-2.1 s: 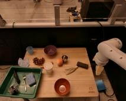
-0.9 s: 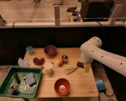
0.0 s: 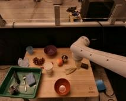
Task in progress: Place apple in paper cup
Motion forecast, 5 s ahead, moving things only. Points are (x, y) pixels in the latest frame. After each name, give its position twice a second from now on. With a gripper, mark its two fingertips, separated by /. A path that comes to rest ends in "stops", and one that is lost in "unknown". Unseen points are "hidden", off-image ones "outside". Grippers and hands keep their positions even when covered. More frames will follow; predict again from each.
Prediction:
robot's right gripper: (77, 68)/(72, 56) (75, 67)/(69, 55) (73, 67)/(67, 55) (70, 67)/(65, 55) (69, 66)/(63, 55) (67, 66)/(61, 55) (66, 65)/(60, 55) (65, 65)/(58, 55) (64, 64)/(57, 55) (63, 64)/(56, 55) (62, 65)/(55, 56)

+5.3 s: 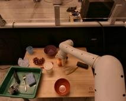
red-yellow apple: (60, 62) (60, 62) (60, 62) (60, 62) (60, 62) (59, 62) (58, 61) (57, 61) (56, 60) (53, 60) (51, 60)
robot's right gripper: (62, 65)/(55, 57) (61, 66)/(54, 57) (61, 66)/(54, 57) (61, 66)/(53, 58) (60, 66)/(53, 58) (59, 65)/(54, 60) (56, 61)/(55, 61) (55, 61)/(54, 60) (54, 61)/(54, 60) (51, 61)/(51, 60) (49, 61)/(49, 61)

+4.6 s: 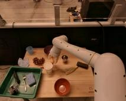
red-yellow apple: (53, 60) (51, 60) (50, 60) (49, 60) (49, 60) (50, 60) (50, 60) (49, 60) (49, 59) stops
robot's right gripper: (51, 61)/(50, 60) (49, 61)/(49, 61) (49, 61)/(48, 61) (48, 62)/(47, 61) (47, 61)/(47, 61) (48, 61)/(47, 61) (48, 61)/(47, 61) (48, 61)/(48, 61) (49, 59)/(48, 59) (49, 62)/(47, 57) (49, 60)/(48, 59)

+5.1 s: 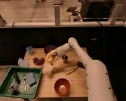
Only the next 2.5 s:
red-yellow apple: (50, 58) (50, 59) (49, 61) (48, 63) (48, 64) (47, 64)
robot's right gripper: (49, 60)/(48, 59) (49, 60)/(49, 60) (48, 62)/(47, 62) (46, 65)/(46, 64) (48, 67)/(43, 65) (51, 69)/(40, 64)

